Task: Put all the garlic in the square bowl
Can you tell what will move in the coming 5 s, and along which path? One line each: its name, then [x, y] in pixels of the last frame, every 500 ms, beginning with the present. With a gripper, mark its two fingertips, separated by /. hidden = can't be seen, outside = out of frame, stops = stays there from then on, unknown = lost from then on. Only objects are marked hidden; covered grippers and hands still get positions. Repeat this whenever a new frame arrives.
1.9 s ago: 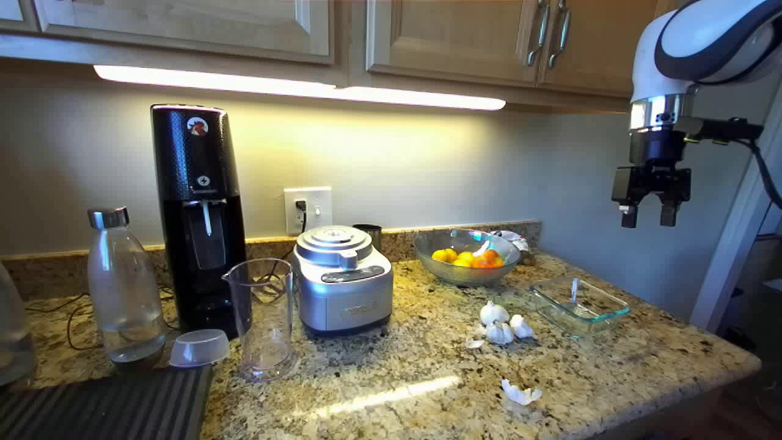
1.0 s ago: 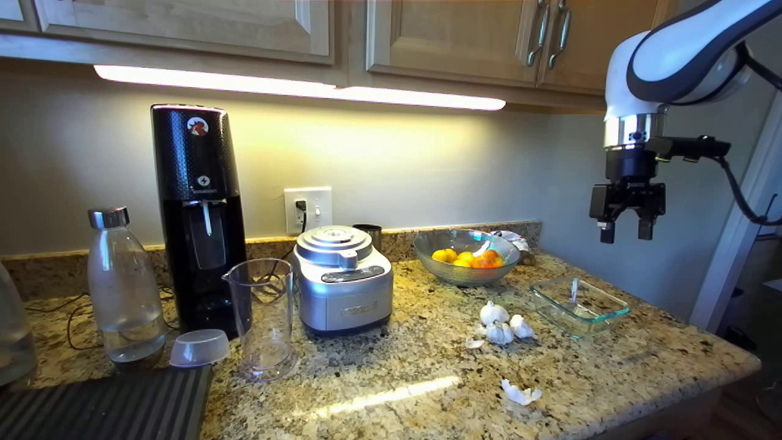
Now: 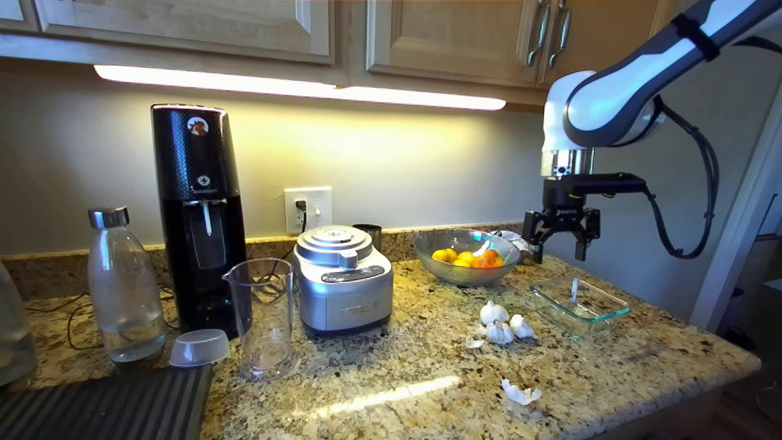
white garlic bulb: [499, 332] [499, 332] [499, 332] [499, 332] [499, 332] [499, 332] [499, 332] [498, 326] [508, 306] [534, 288] [561, 270]
gripper: [578, 260]/[539, 263] [568, 269]/[528, 269] [529, 301]/[488, 298] [517, 322]/[475, 319] [522, 329]/[480, 325] [521, 334]/[480, 331] [510, 337]/[486, 335] [503, 330]/[489, 328] [507, 306]/[494, 304] [529, 273]/[515, 270] [569, 273]/[556, 270]

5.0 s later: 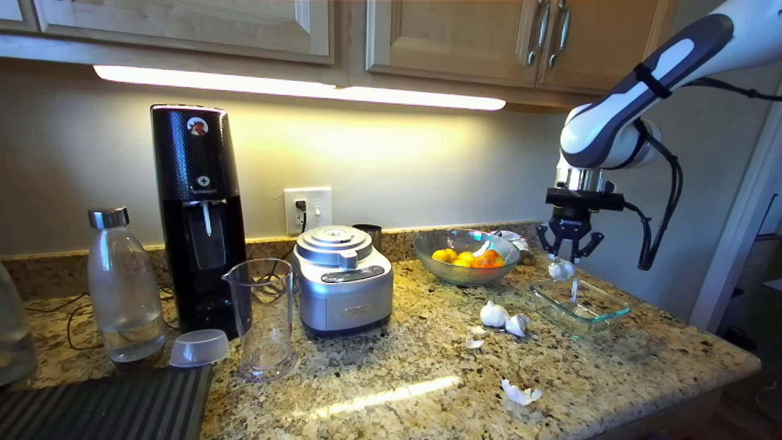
white garlic bulb: [561, 270] [573, 293] [572, 313] stops
partial white garlic bulb: [517, 325] [517, 325] [517, 325] [517, 325] [517, 325] [517, 325] [517, 325] [518, 324] [520, 317] [525, 298] [538, 275]
gripper: [569, 273]/[556, 270] [584, 296]/[571, 293] [586, 303]/[564, 299] [583, 260]/[541, 252] [556, 270]/[515, 266] [544, 297]/[512, 304] [529, 305]/[506, 321] [527, 314]/[508, 332] [523, 324]/[512, 335] [528, 313]/[516, 323] [545, 271]/[527, 277]

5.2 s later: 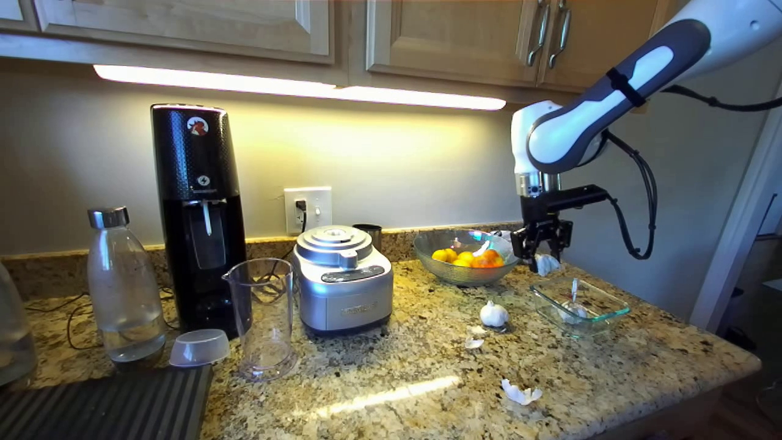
partial white garlic bulb: [545, 264] [573, 282] [575, 296] [578, 307] [580, 318] stops
large white garlic bulb: [494, 315] [494, 315] [494, 315] [494, 315] [494, 315] [494, 315] [494, 315] [494, 315] [495, 315] [503, 304] [518, 278]
gripper: [555, 268]/[536, 273] [587, 287]/[563, 290] [589, 299]/[562, 301] [582, 284]/[541, 283] [556, 269]/[516, 265] [524, 281]/[486, 278] [513, 303]/[478, 302] [510, 312]/[476, 313] [508, 321]/[484, 322] [507, 314]/[484, 315] [527, 286]/[503, 286]

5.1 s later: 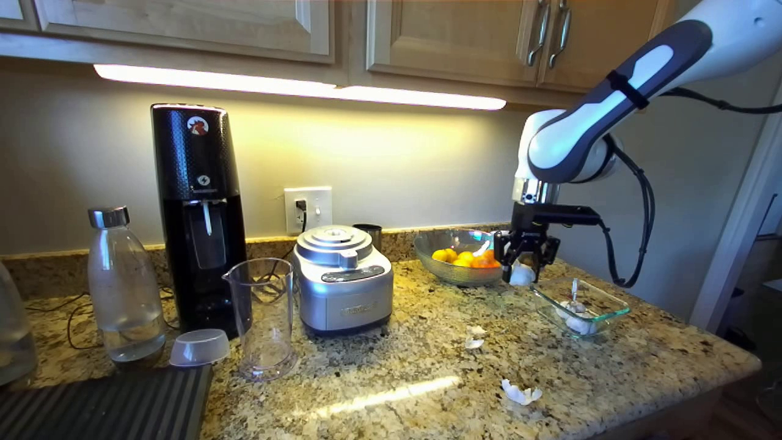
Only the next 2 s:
large white garlic bulb: [520, 275] [544, 284] [567, 293] [568, 301] [565, 312]
gripper: [532, 282]/[508, 282] [564, 279]/[537, 278] [582, 300]/[553, 297] [587, 305]/[553, 302] [580, 280]/[539, 274]

